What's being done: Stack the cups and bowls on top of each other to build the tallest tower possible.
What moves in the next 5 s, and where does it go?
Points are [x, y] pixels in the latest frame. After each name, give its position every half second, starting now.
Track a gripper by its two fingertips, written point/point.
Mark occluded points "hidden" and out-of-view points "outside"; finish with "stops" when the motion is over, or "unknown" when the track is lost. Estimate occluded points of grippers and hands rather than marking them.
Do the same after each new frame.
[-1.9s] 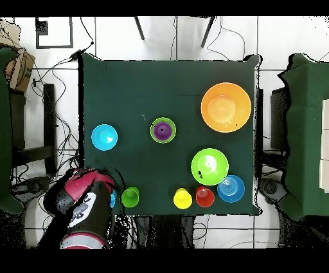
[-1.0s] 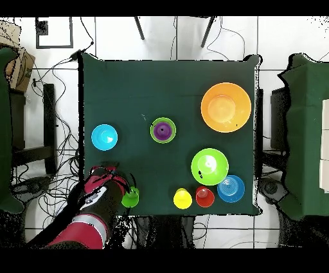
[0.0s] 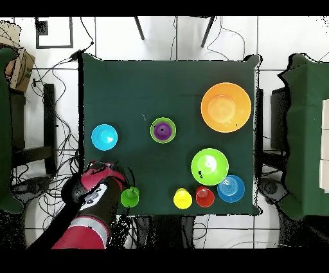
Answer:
gripper: [107, 158]/[116, 159] [107, 151]/[116, 153] [104, 147]/[113, 149] [100, 146]/[109, 148] [94, 145]/[104, 147] [89, 148]/[99, 150] [91, 148]/[102, 150] [101, 145]/[111, 147] [106, 142]/[116, 144] [111, 141]/[120, 144] [113, 140]/[122, 142]

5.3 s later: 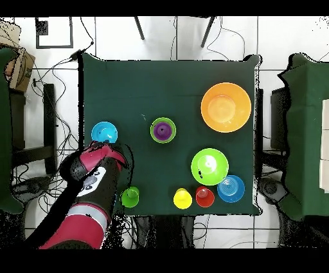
light blue bowl: [104, 134] [104, 134] [104, 134] [99, 130] [100, 129] [103, 125] [102, 125] [98, 127] [100, 129] [117, 132] [132, 136]
gripper: [110, 139]/[119, 141] [108, 137]/[117, 139] [110, 136]/[119, 138] [112, 133]/[113, 133] [112, 130]/[112, 130] [114, 127]/[114, 127] [115, 128]/[115, 128] [110, 130]/[110, 130] [110, 130]/[110, 130] [130, 131]/[130, 131] [146, 136]/[146, 136]

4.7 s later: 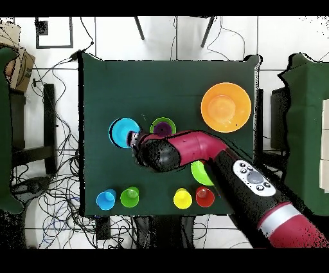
light blue bowl: [124, 133] [135, 137] [133, 131] [134, 128] [138, 125] [144, 120] [153, 111] [166, 103] [168, 102] [166, 104] [163, 104]
gripper: [139, 133]/[139, 133] [149, 136]/[149, 136] [145, 129]/[145, 129] [146, 126]/[146, 126] [151, 124]/[151, 124] [158, 119]/[158, 119] [169, 109]/[169, 109] [182, 100]/[182, 100] [183, 101]/[183, 101] [179, 102]/[179, 102] [176, 102]/[176, 102]

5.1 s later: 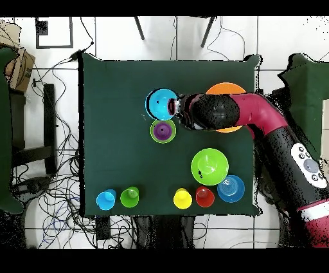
light blue bowl: [162, 105] [160, 107] [158, 109] [157, 111] [162, 112] [167, 116] [167, 124] [160, 133] [157, 134] stops
gripper: [175, 102]/[175, 102] [173, 105]/[173, 105] [170, 107]/[170, 107] [169, 109]/[169, 109] [172, 110]/[172, 110] [181, 112]/[181, 112] [178, 122]/[178, 122] [171, 131]/[171, 131] [168, 133]/[168, 133] stops

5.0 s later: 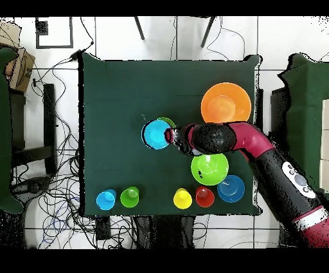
light blue bowl: [157, 134] [158, 133] [161, 131] [165, 128] [167, 125] [166, 123] [164, 124] [164, 125] [164, 126] stops
gripper: [167, 132]/[167, 132] [168, 132]/[168, 132] [171, 129]/[171, 129] [176, 126]/[176, 126] [179, 123]/[179, 123] [177, 120]/[177, 120] [174, 121]/[174, 121] [174, 121]/[174, 121] stops

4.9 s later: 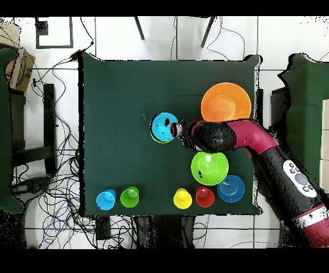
light blue bowl: [164, 127] [161, 131] [158, 136] [158, 136] [159, 135] [162, 132] [165, 129] [167, 128] [166, 129] [164, 131] [163, 132]
gripper: [175, 124]/[175, 124] [171, 129]/[171, 129] [168, 132]/[168, 132] [169, 132]/[169, 132] [169, 131]/[169, 131] [172, 129]/[172, 129] [177, 126]/[177, 126] [177, 126]/[177, 126] [177, 127]/[177, 127] [174, 129]/[174, 129] [174, 130]/[174, 130]

